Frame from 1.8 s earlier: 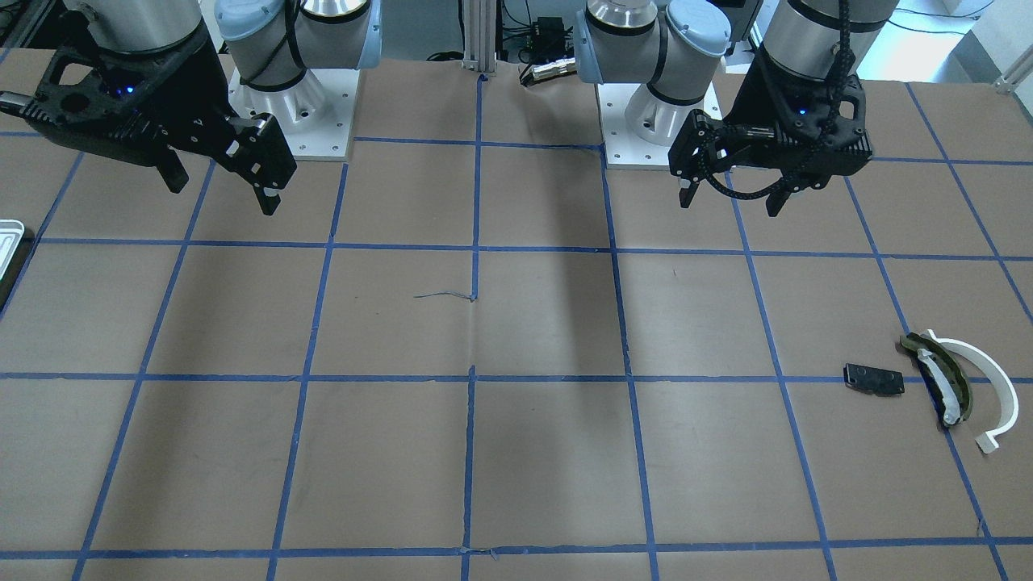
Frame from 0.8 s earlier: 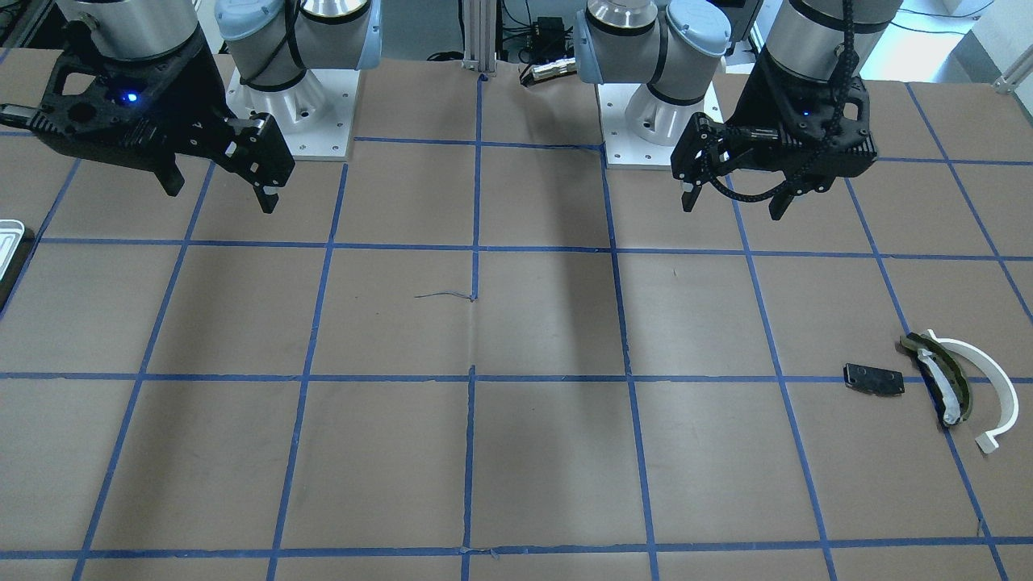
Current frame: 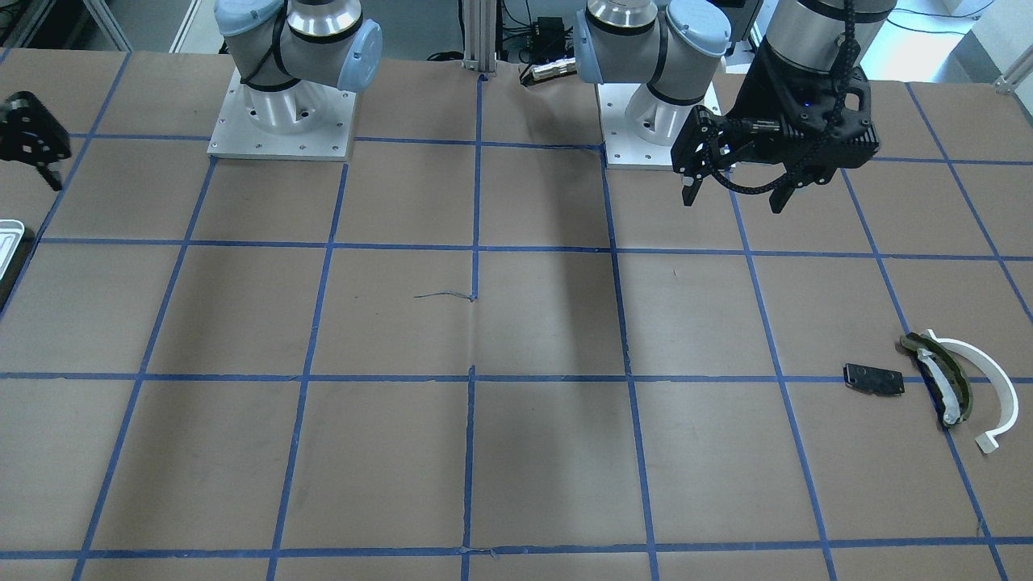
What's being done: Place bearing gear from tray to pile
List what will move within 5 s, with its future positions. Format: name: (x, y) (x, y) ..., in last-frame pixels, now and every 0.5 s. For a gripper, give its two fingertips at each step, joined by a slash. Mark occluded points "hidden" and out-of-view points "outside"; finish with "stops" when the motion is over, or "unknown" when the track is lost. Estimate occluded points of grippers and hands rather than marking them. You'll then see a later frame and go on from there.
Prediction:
robot's right gripper: (54, 185)/outside outside outside outside outside outside outside outside (159, 266)/(141, 273) (349, 307)/(332, 311) (463, 334)/(448, 336)

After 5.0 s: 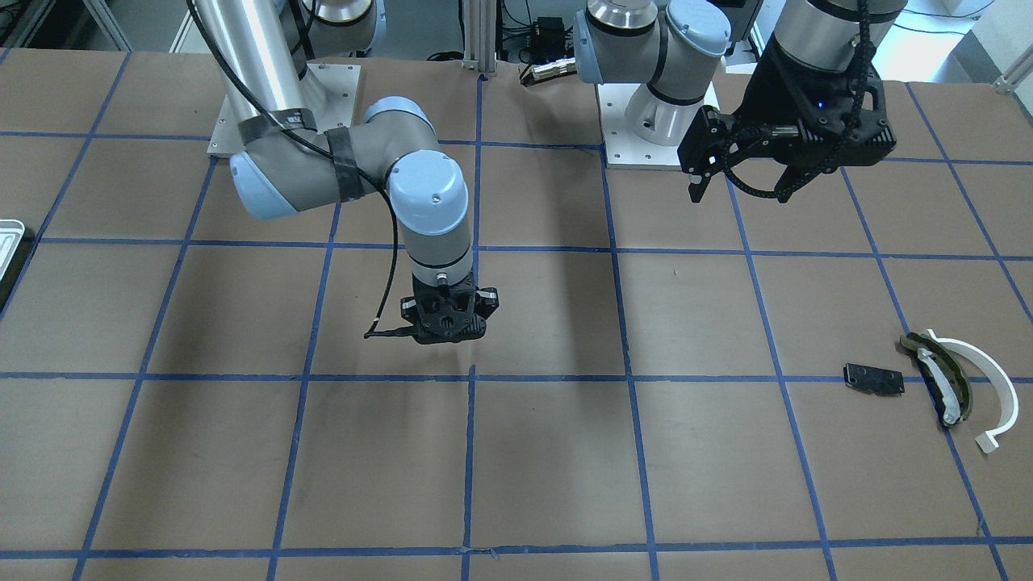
robot's left gripper: (775, 198)/(697, 198) (775, 189)/(697, 190) (747, 202)/(671, 202) (611, 277)/(544, 280) (525, 334)/(466, 343) (502, 350)/(447, 358) (504, 339)/(455, 346) (500, 348)/(461, 352) (498, 350)/(466, 353) (489, 355)/(474, 356) (543, 350)/(527, 351)
robot's right gripper: (460, 334)/(445, 335) (484, 343)/(468, 344) (421, 321)/(361, 327) (238, 287)/(159, 291) (27, 265)/outside outside outside outside outside outside outside

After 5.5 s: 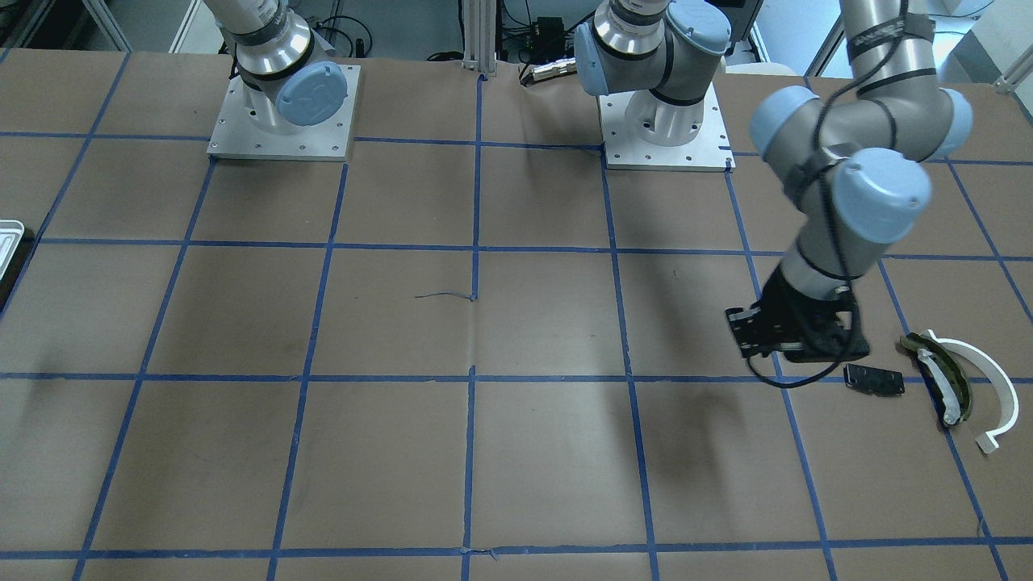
robot's left gripper: (754, 353)/(739, 353) (826, 338)/(813, 337) (839, 346)/(818, 343) (873, 341)/(821, 334) (841, 341)/(783, 334) (759, 336)/(701, 335) (714, 324)/(657, 324) (632, 318)/(576, 317) (558, 332)/(502, 332) (532, 343)/(478, 341) (515, 338)/(464, 334)
robot's right gripper: outside outside (120, 209)/(98, 208) (344, 245)/(325, 245) (479, 302)/(463, 305) (487, 322)/(472, 326) (500, 323)/(458, 333) (445, 301)/(376, 309) (339, 262)/(259, 262) (329, 211)/(246, 210) (334, 209)/(252, 209)

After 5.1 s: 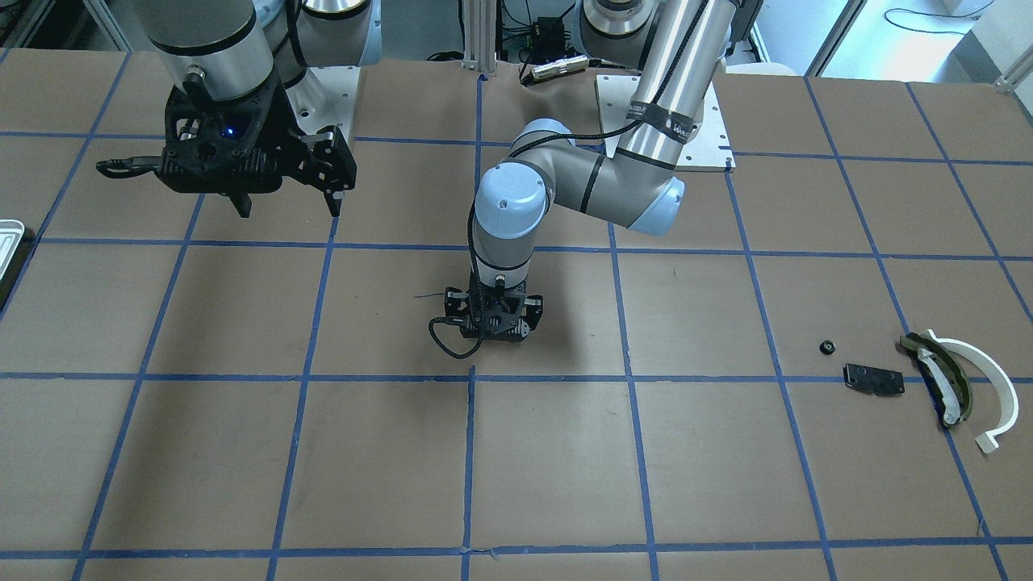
robot's left gripper: (511, 338)/(464, 334) (493, 338)/(478, 337) (564, 348)/(549, 347) (749, 346)/(735, 345) (815, 345)/(802, 343) (823, 355)/(808, 354) (864, 355)/(812, 350) (852, 315)/(781, 314) (747, 222)/(667, 224) (743, 207)/(669, 207) (756, 194)/(683, 197)
robot's right gripper: (334, 211)/(251, 211) (329, 214)/(243, 214) (323, 218)/(236, 217) (304, 220)/(216, 218) stops

